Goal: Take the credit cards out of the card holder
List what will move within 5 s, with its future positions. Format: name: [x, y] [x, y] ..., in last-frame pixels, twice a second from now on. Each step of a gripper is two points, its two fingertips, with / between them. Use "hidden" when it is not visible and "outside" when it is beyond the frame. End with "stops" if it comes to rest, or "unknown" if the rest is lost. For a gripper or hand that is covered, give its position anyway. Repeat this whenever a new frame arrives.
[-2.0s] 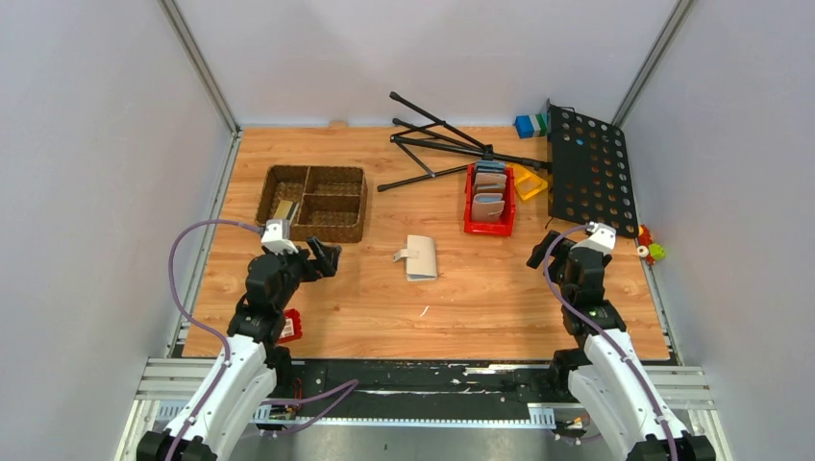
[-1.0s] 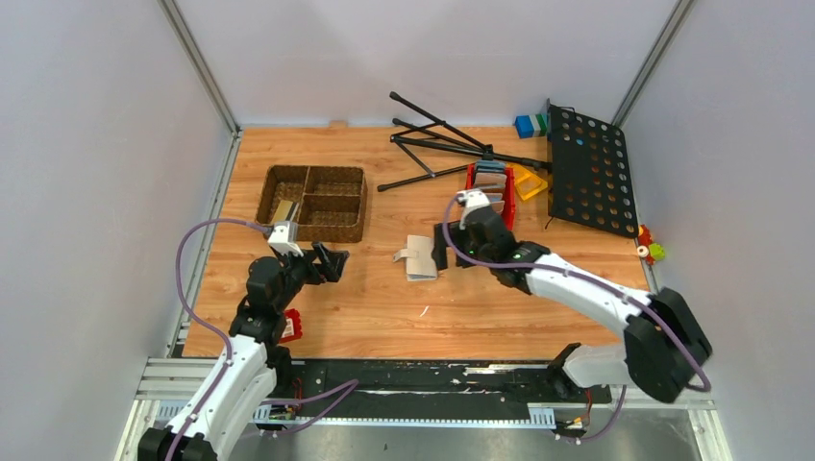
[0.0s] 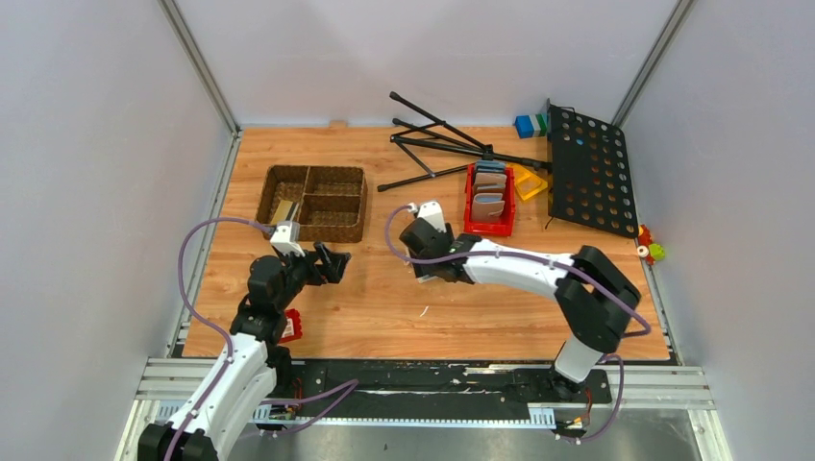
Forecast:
beige card holder: [420, 259] [436, 254] [435, 254] [434, 250] [444, 240] [450, 237] [452, 237] [452, 239] [444, 244] [436, 250] [434, 251]
robot's left gripper: [321, 253]/[348, 254] [322, 252]/[348, 253] [331, 254]/[355, 256] [341, 254]/[362, 258] [353, 259]/[366, 264] [380, 270]/[387, 272] [402, 256]/[399, 253] [405, 256]/[400, 254] [417, 254]/[410, 247] [403, 248]/[399, 251] [405, 249]/[403, 251]
robot's right gripper: [425, 262]/[445, 257] [456, 248]/[470, 249] [442, 260]/[454, 260] [439, 255]/[440, 255] [442, 245]/[443, 245] [443, 245]/[444, 245] [446, 245]/[446, 245] [447, 247]/[447, 247] [443, 250]/[442, 250] [442, 261]/[442, 261] [440, 262]/[441, 262]

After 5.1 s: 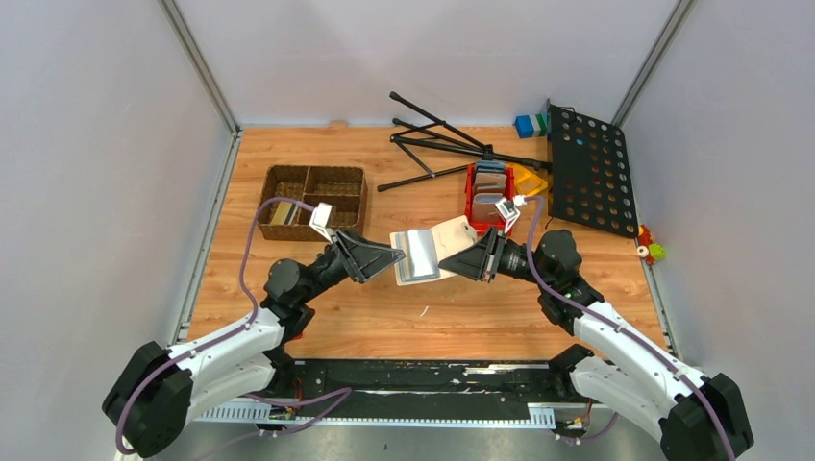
beige card holder: [434, 251] [432, 253] [428, 260] [421, 270] [418, 277] [416, 282] [413, 286] [413, 290] [413, 296] [416, 301] [417, 304]
gold card with black stripe: hidden hidden hidden hidden [405, 280] [403, 283] [400, 287] [400, 291] [402, 297] [409, 300] [411, 302]
robot's left gripper: [406, 249]/[404, 251] [406, 253]/[405, 254] [405, 255]/[405, 255] [404, 264]/[404, 264] [399, 273]/[399, 273] [394, 277]/[394, 277] [392, 280]/[392, 280] [392, 283]/[392, 283] [395, 291]/[395, 291] [391, 296]/[398, 294] [398, 293]/[404, 292]
robot's right gripper: [440, 262]/[440, 262] [439, 264]/[439, 264] [437, 266]/[437, 266] [408, 284]/[430, 277] [411, 285]/[443, 276] [438, 282]/[471, 275] [418, 286]/[426, 282] [416, 294]/[419, 293] [420, 299]/[421, 299] [418, 303]/[420, 302] [418, 306]/[420, 306]

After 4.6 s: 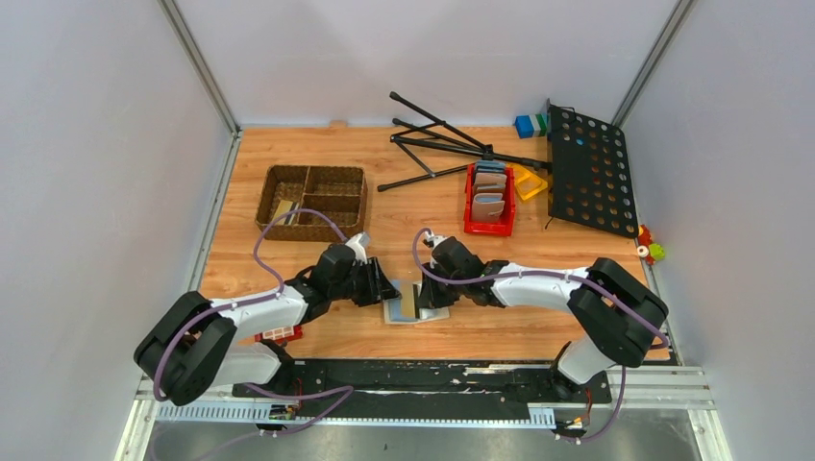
beige card holder: [416, 302] [417, 304] [418, 306] [419, 302] [420, 294] [420, 286] [420, 283] [413, 279] [393, 268] [377, 273] [364, 289]
gold card with black stripe: [410, 301] [411, 303] [412, 304] [412, 301] [412, 293] [412, 285] [410, 281] [412, 280] [422, 275] [426, 253] [409, 205]
robot's left gripper: [392, 297]/[400, 295] [399, 294]/[405, 292] [404, 297]/[405, 296] [404, 292]/[404, 292] [404, 283]/[404, 283] [403, 276]/[403, 276] [403, 271]/[403, 271] [397, 269]/[397, 269] [380, 263]/[380, 263] [361, 273]/[361, 273] [347, 274]/[347, 274]
robot's right gripper: [418, 304]/[420, 303] [417, 306]/[419, 306] [416, 305]/[417, 305] [419, 302]/[421, 302] [420, 288]/[426, 288] [418, 285]/[425, 286] [418, 281]/[419, 282] [418, 281]/[418, 281] [431, 283]/[431, 283] [434, 250]/[435, 250] [415, 199]/[416, 199]

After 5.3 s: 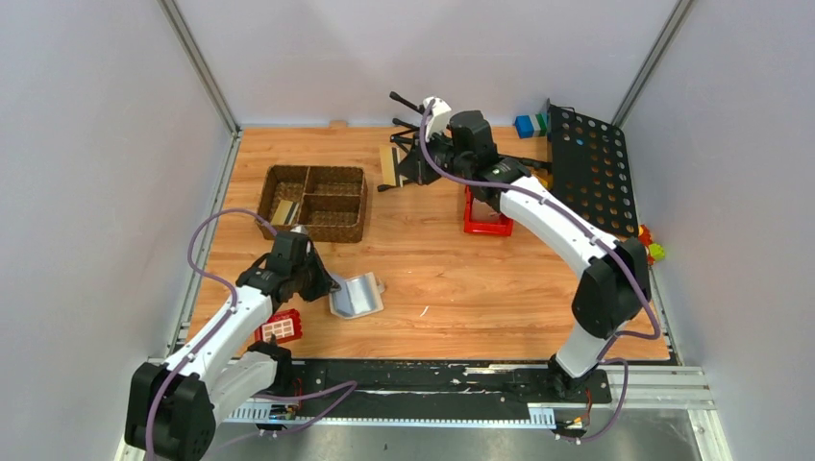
beige card holder: [357, 295] [342, 307] [355, 292] stops
gold card with black stripe: [391, 166] [396, 193] [390, 190] [400, 193] [409, 197] [411, 197] [422, 192] [431, 190] [420, 198] [394, 225] [386, 234]
brown wicker basket: [312, 202] [312, 202] [312, 202] [312, 202] [312, 203] [311, 209] [356, 221] [398, 222] [410, 222] stops
robot's left gripper: [337, 287]/[337, 287] [321, 300]/[321, 300] [327, 290]/[337, 283] [286, 216]/[306, 208] [290, 198]/[306, 195] [305, 214]/[305, 214] [353, 229]/[353, 229] [391, 227]/[399, 225] [335, 230]/[356, 220] [296, 264]/[316, 253] [303, 278]/[323, 270]
robot's right gripper: [399, 168]/[400, 168] [403, 194]/[404, 194] [396, 188]/[396, 187] [407, 193]/[408, 192] [417, 198]/[418, 197] [420, 199]/[421, 198] [432, 193]/[433, 193] [442, 191]/[443, 191] [423, 196]/[424, 196] [387, 212]/[389, 212] [390, 219]/[415, 222]

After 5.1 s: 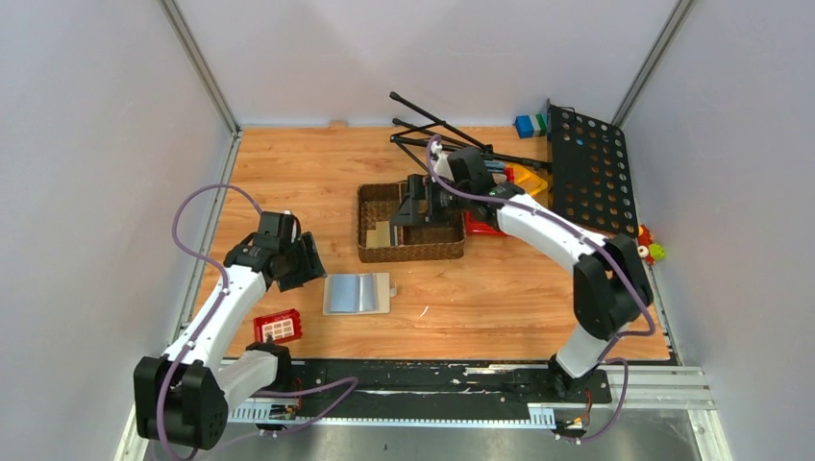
robot's left gripper: [303, 282]/[324, 274] [317, 291]/[334, 282] [328, 302]/[345, 293] [332, 302]/[349, 294] [339, 298]/[350, 292] [325, 281]/[341, 273] [335, 286]/[349, 280] [338, 289]/[351, 283] [329, 285]/[344, 278] stops
robot's right gripper: [394, 221]/[419, 223] [414, 270]/[440, 263] [424, 285]/[448, 277] [425, 287]/[447, 280] [411, 295]/[437, 291] [391, 289]/[421, 287] [388, 279]/[401, 277] [409, 282]/[411, 282] [402, 284]/[427, 277] [391, 282]/[420, 272] [414, 283]/[416, 282]

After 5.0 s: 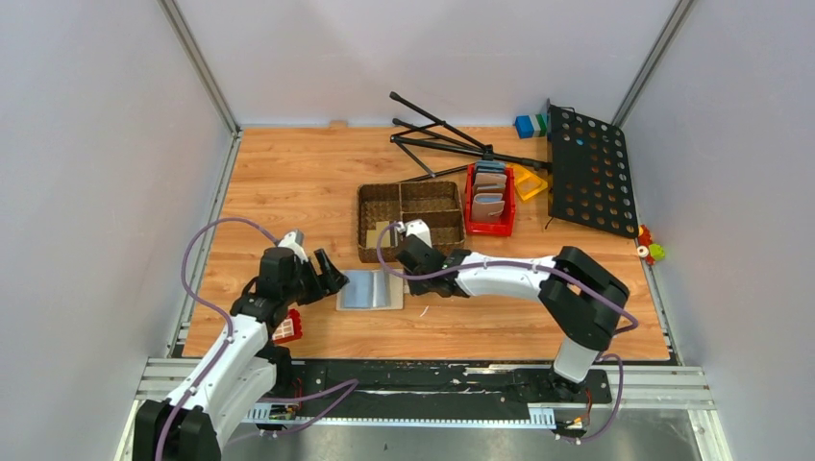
beige card holder: [371, 289] [398, 297] [404, 299] [406, 299] [406, 299] [405, 297] [411, 292] [417, 287] [419, 285] [413, 287] [413, 290]
robot's left gripper: [324, 288]/[346, 279] [342, 299]/[364, 292] [357, 307]/[380, 304] [355, 306]/[378, 304] [354, 306]/[377, 303] [358, 303]/[380, 301] [370, 294]/[385, 292] [382, 292]/[386, 280] [390, 283]/[385, 267] [391, 286]/[385, 270] [388, 282]/[386, 277]
robot's right gripper: [414, 282]/[415, 282] [441, 298]/[443, 298] [442, 299]/[459, 294] [417, 298]/[438, 294] [413, 299]/[428, 298] [409, 292]/[410, 292] [406, 288]/[407, 287] [420, 275]/[421, 275] [418, 274]/[418, 273] [408, 277]/[409, 277] [413, 286]/[414, 285]

